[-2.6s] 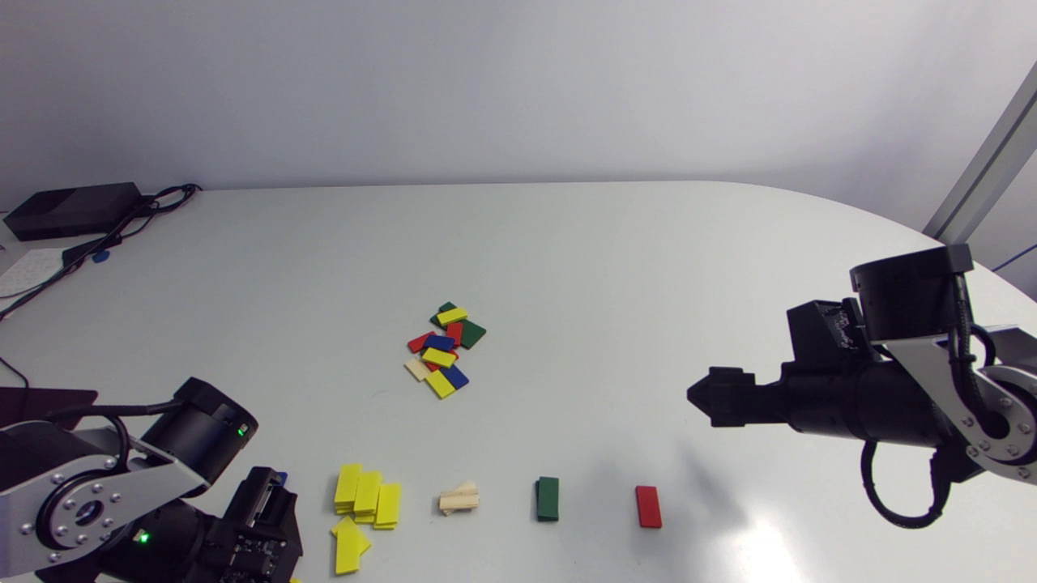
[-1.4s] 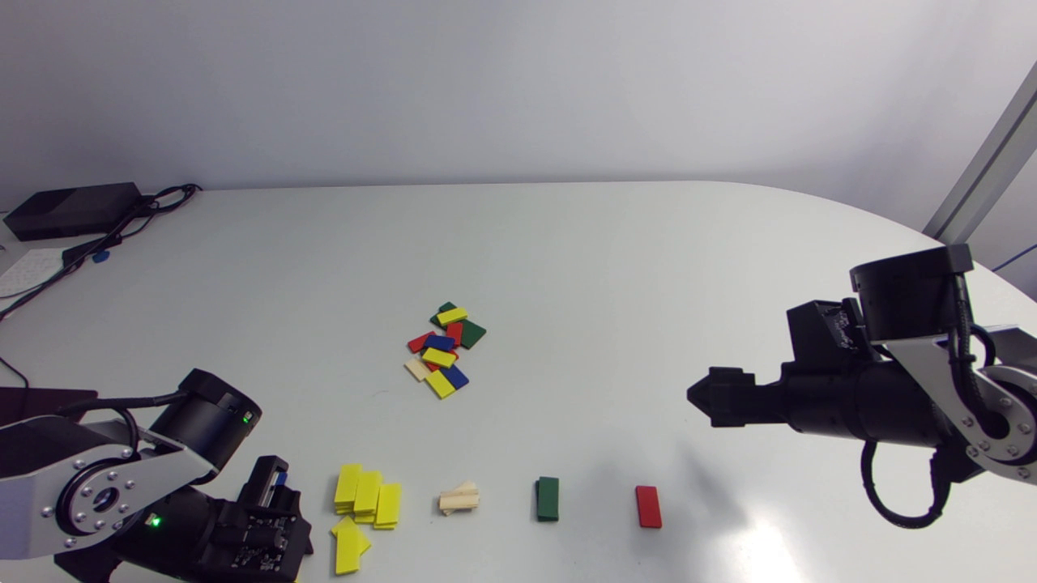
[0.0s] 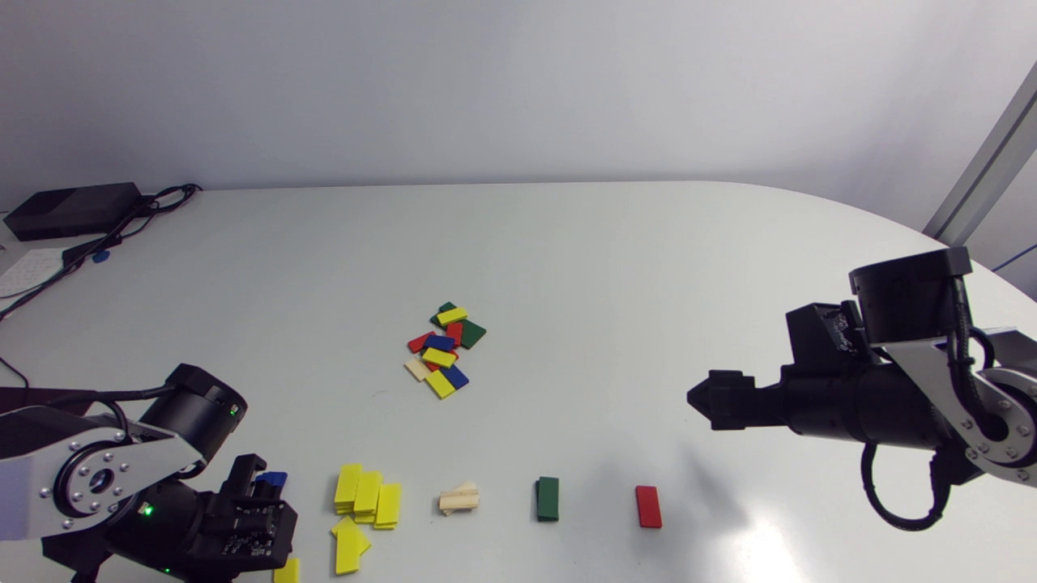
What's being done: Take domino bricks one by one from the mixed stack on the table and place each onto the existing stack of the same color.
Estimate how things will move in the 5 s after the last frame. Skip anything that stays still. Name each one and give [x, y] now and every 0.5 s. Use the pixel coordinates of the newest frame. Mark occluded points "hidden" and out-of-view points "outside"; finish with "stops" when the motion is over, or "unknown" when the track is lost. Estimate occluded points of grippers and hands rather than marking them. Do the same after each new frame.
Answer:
yellow domino brick: [287, 578] [286, 567] [295, 539] [321, 485] [346, 462] [339, 469] [338, 474] [342, 476] [345, 479] [356, 470] [368, 460]
robot's left gripper: [271, 581] [279, 572] [274, 525] [299, 481] [336, 469] [325, 474] [323, 476] [328, 485] [330, 481] [319, 484] [310, 512]

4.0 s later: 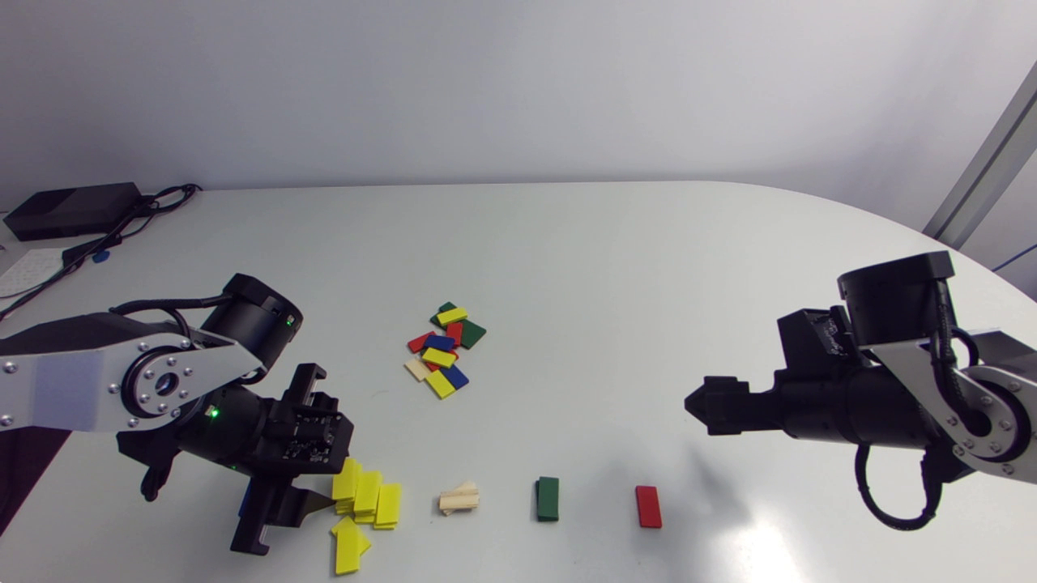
yellow domino brick: [345, 479] [356, 470] [368, 460] [379, 450] [392, 445] stops
yellow domino brick: [347, 549] [347, 549] [347, 549] [347, 549] [347, 549] [347, 549] [332, 559] [332, 558] [331, 558] [330, 557] [301, 504]
robot's left gripper: [330, 481] [319, 484] [310, 512] [322, 558] [332, 557] [340, 562] [342, 563] [320, 579] [324, 561] [326, 559] [298, 511]

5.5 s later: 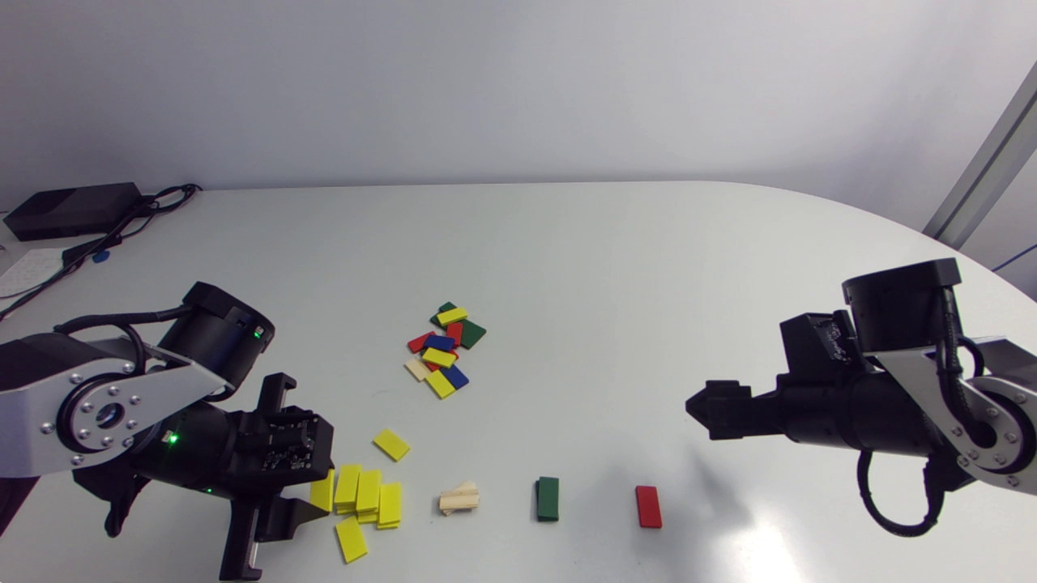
yellow domino brick: [322, 491] [332, 496] [336, 486] [341, 482] [345, 485] [345, 486] [345, 486] [356, 471] [383, 443] [403, 431] [403, 431]
yellow domino brick: [348, 484] [352, 483] [352, 483] [352, 483] [352, 483] [352, 483] [352, 483] hidden hidden [371, 453] [371, 453]
robot's left gripper: [317, 495] [328, 499] [333, 482] [338, 485] [342, 487] [337, 489] [330, 496] [331, 537] [340, 549] [343, 550] [351, 550]

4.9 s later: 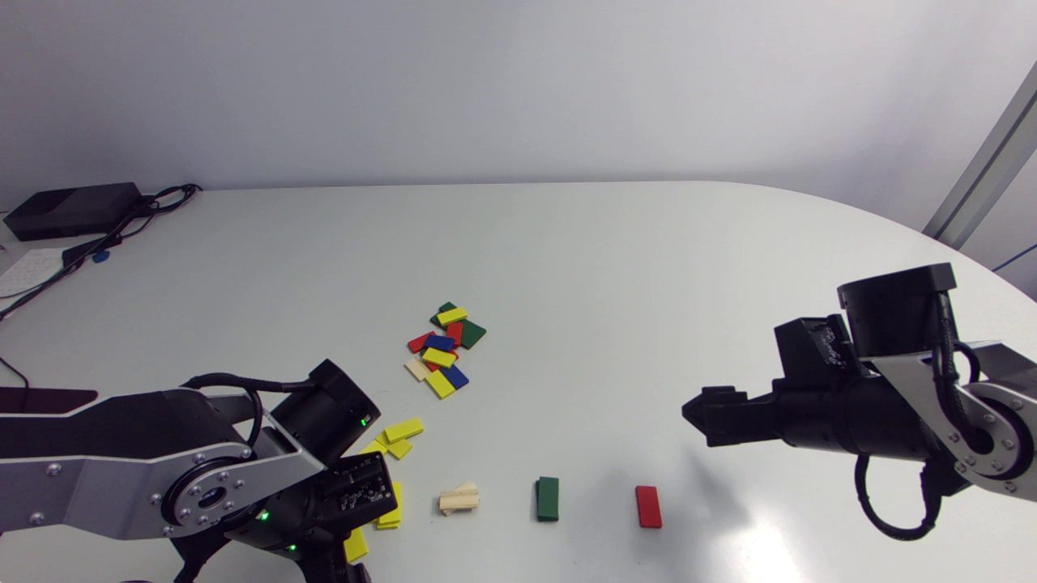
yellow domino brick: [353, 541] [352, 533] [352, 542] [346, 526] [338, 504] [330, 481] [342, 483] stops
robot's left gripper: [349, 550] [353, 548] [344, 550] [336, 553] [295, 505] [319, 485] [335, 488] [339, 474] [341, 483] [338, 480] [335, 473]

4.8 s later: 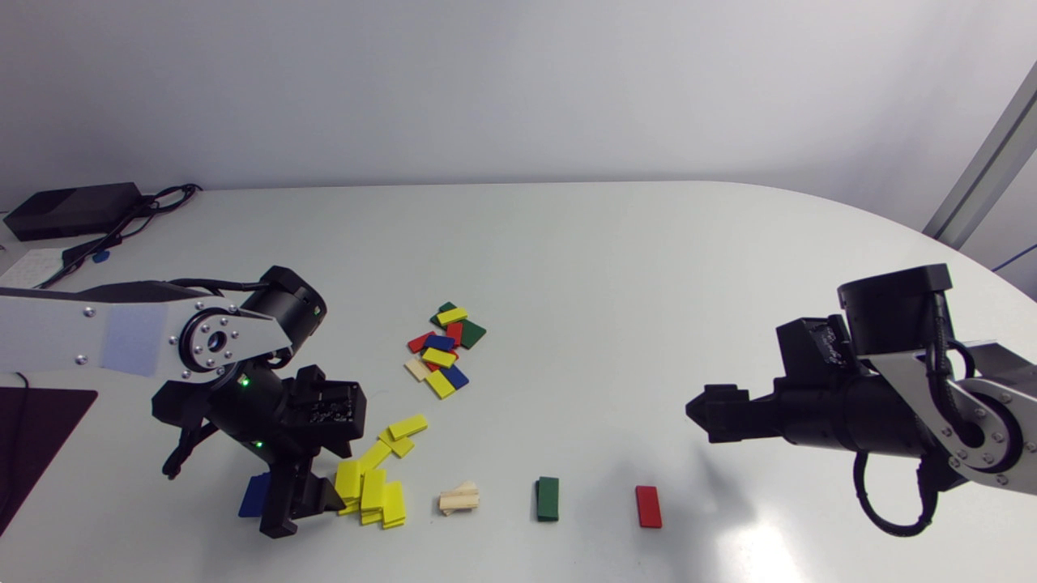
robot's left gripper: [337, 483] [362, 404] [398, 414] [398, 419] [392, 413] [356, 418] [377, 443] [368, 391] [332, 378] [314, 380] [320, 373]
robot's right gripper: [726, 414] [726, 414] [726, 415] [726, 415] [725, 417] [725, 417] [725, 417] [710, 418] [603, 391] [487, 397] [444, 412]

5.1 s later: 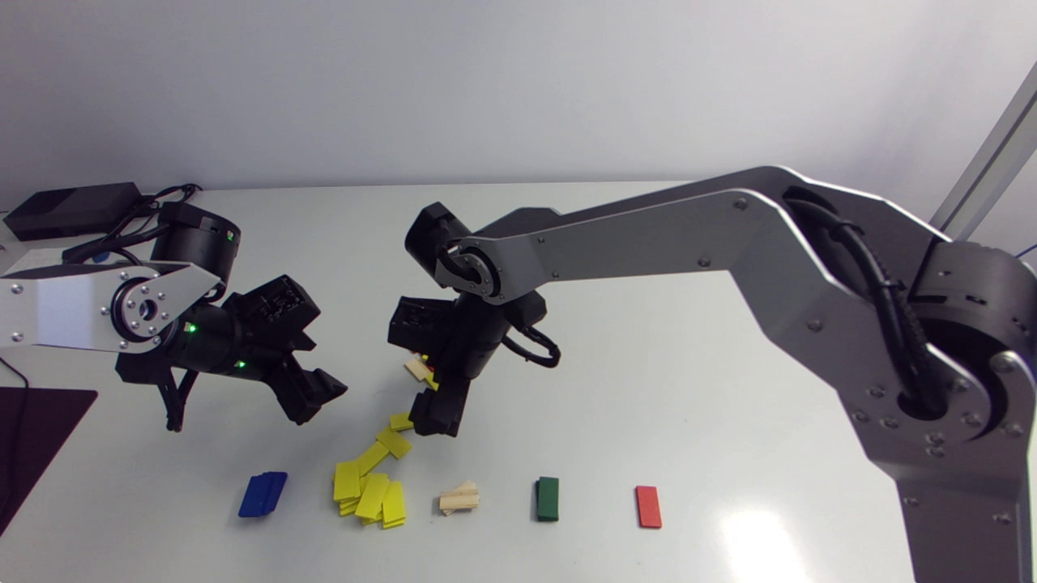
yellow domino brick: [408, 421] [408, 421] [408, 423] [408, 426] hidden hidden hidden [425, 429] [428, 444] [434, 455] [440, 456]
robot's left gripper: [320, 372] [315, 380] [315, 380] [315, 380] [309, 373] [270, 364] [270, 374] [305, 381] [323, 388] [333, 390] [380, 396]
robot's right gripper: [434, 405] [426, 410] [419, 412] [421, 424] [400, 401] [367, 480] [367, 502] [417, 454] [444, 447] [450, 450] [459, 402]

